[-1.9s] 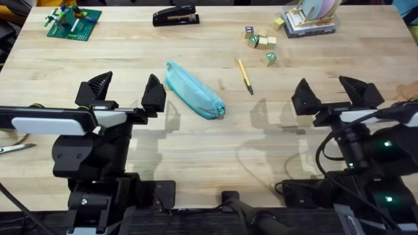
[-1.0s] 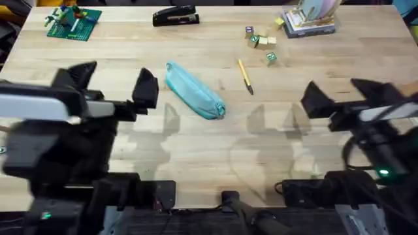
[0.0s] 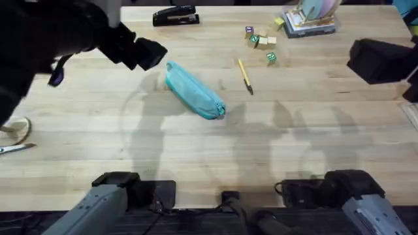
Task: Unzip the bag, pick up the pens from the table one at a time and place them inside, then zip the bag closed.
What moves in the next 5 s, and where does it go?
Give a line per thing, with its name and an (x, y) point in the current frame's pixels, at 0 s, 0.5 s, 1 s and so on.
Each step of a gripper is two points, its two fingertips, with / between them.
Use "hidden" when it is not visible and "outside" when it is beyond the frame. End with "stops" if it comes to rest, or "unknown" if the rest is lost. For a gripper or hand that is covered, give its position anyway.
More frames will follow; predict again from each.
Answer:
robot's left gripper: (125, 7)/(159, 41) (144, 22)/(159, 58) (159, 30)/(170, 62) (169, 45)/(176, 74) (172, 49)/(178, 77) (172, 47)/(178, 76) (175, 63)/(175, 63) stops
robot's right gripper: (361, 39)/(417, 35) (357, 43)/(412, 39) (350, 55)/(402, 51) (350, 55)/(402, 51) (349, 57)/(401, 53) (348, 58)/(400, 54) (348, 58)/(400, 54) (334, 61)/(378, 55) (300, 70)/(327, 73) (260, 95)/(285, 94) (235, 107)/(259, 109)

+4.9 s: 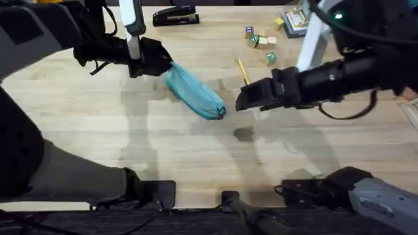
robot's right gripper: (238, 106)/(262, 107) (220, 112)/(244, 113) (216, 105)/(242, 105) (204, 110)/(230, 111) (200, 109)/(224, 114) (194, 103)/(217, 108) (192, 88)/(215, 94) (202, 85)/(226, 87) (218, 94)/(247, 84) (213, 105)/(241, 90) (206, 107)/(233, 95)

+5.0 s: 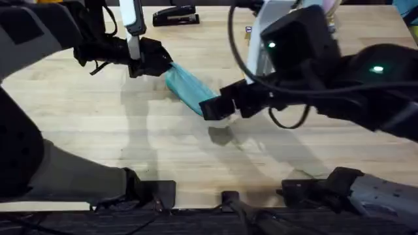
robot's right gripper: (206, 107)/(233, 95) (198, 105)/(224, 94) (201, 104)/(221, 96) (214, 96)/(214, 96) (209, 93)/(209, 93) (200, 85)/(200, 85) (183, 69)/(183, 69) (169, 55)/(169, 55) (160, 47)/(180, 40) (194, 53)/(224, 39) (209, 56)/(241, 39)

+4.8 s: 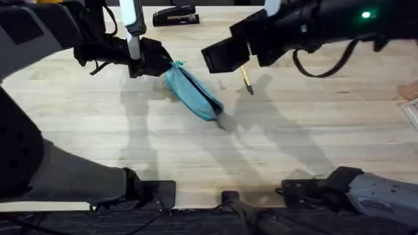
robot's left gripper: (174, 64)/(174, 64) (172, 50)/(177, 78) (168, 52)/(174, 81) (132, 46)/(147, 84) (132, 56)/(148, 96) stops
robot's right gripper: (208, 56)/(240, 39) (209, 56)/(241, 39) (203, 63)/(234, 43) (200, 66)/(231, 45) (201, 60)/(228, 46) (201, 58)/(201, 58) (197, 80)/(197, 80) (189, 76)/(190, 76) (193, 83)/(193, 83) (182, 92)/(206, 79) (181, 91)/(206, 78)

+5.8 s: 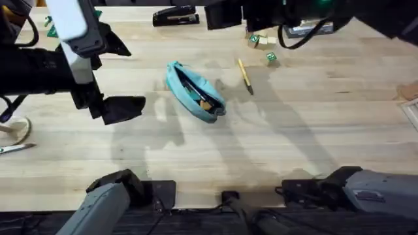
yellow pen with black grip: (246, 76) (246, 76) (246, 76) (245, 76) (244, 77) (242, 75) (238, 66) (219, 75) (207, 84) (203, 88) (200, 92)
robot's right gripper: (214, 19)/(248, 14) (226, 33)/(260, 26) (223, 51)/(253, 43) (227, 68)/(254, 61) (231, 74)/(250, 70) (242, 72)/(242, 72) (239, 52)/(240, 52) (211, 67)/(211, 67) (202, 82)/(202, 82) (192, 95)/(193, 95) (194, 91)/(194, 91)

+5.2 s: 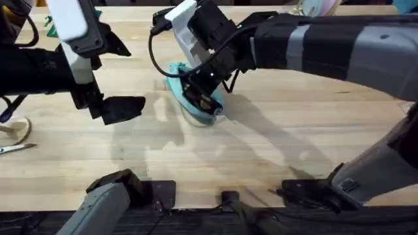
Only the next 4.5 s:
robot's left gripper: (132, 56)/(147, 96) (132, 56)/(147, 96) (132, 56)/(147, 96) (132, 57)/(147, 96) (143, 66)/(150, 101) (148, 58)/(151, 90) (156, 52)/(160, 81) stops
robot's right gripper: (191, 94)/(198, 87) (186, 101)/(203, 82) (183, 86)/(204, 63) (181, 80)/(206, 62) (179, 75)/(206, 59) (175, 69)/(204, 55) (164, 50)/(197, 47) (167, 44)/(200, 49) (173, 51)/(203, 60) (171, 56)/(197, 69)

